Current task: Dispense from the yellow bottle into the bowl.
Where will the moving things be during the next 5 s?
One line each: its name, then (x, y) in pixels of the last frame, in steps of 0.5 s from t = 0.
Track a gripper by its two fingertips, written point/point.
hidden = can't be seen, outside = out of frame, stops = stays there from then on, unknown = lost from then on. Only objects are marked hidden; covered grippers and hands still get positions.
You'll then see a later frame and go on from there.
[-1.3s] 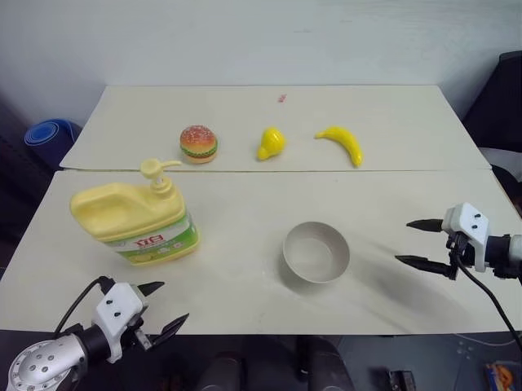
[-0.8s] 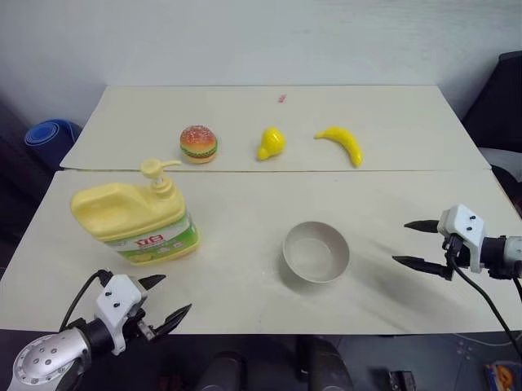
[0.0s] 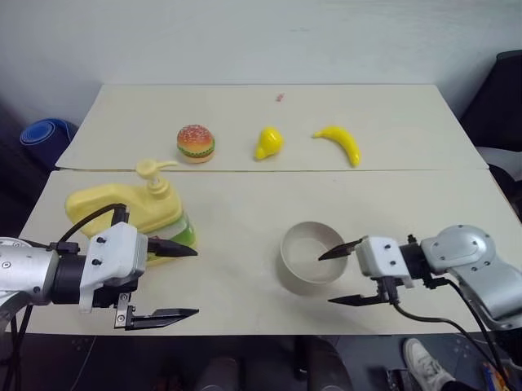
gray bowl: (314, 253) (314, 253) (312, 253) (312, 238) (245, 202) (179, 167) (172, 167) (170, 165) (166, 163) (170, 166) (171, 169)
yellow bottle pump head: (153, 169) (153, 169) (153, 169) (153, 169) (138, 171) (122, 174) (116, 176) (112, 177) (113, 178) (117, 182) (126, 185)
left gripper: (198, 253)/(199, 310) (201, 250)/(200, 306) (202, 245)/(201, 299) (185, 209)/(188, 261) (152, 188)/(153, 216) (118, 166)/(118, 170) (110, 162)/(111, 165) (108, 162)/(108, 166) (109, 164)/(110, 168) (115, 169)/(116, 172) (124, 170)/(125, 173)
right gripper: (318, 259)/(328, 301) (306, 269)/(310, 295) (304, 277)/(304, 287) (309, 262)/(306, 270) (254, 228)/(252, 238) (198, 195)/(198, 207) (190, 192)/(191, 206) (187, 190)/(189, 205) (185, 190)/(188, 204) (187, 190)/(188, 204) (189, 193)/(190, 207)

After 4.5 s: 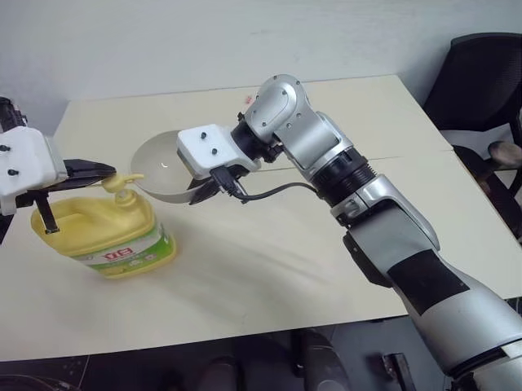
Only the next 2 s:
gray bowl: (170, 166) (171, 169) (227, 199) (272, 217) (295, 222)
yellow bottle pump head: (117, 182) (126, 185) (124, 180) (125, 177) (133, 173)
left gripper: (115, 169)/(116, 172) (124, 170)/(125, 173) (84, 133)/(94, 150) (79, 145)/(92, 183) (106, 199)/(114, 258)
right gripper: (187, 190)/(188, 204) (189, 193)/(190, 207) (238, 221)/(237, 232) (274, 236)/(275, 253) (314, 238)/(321, 271)

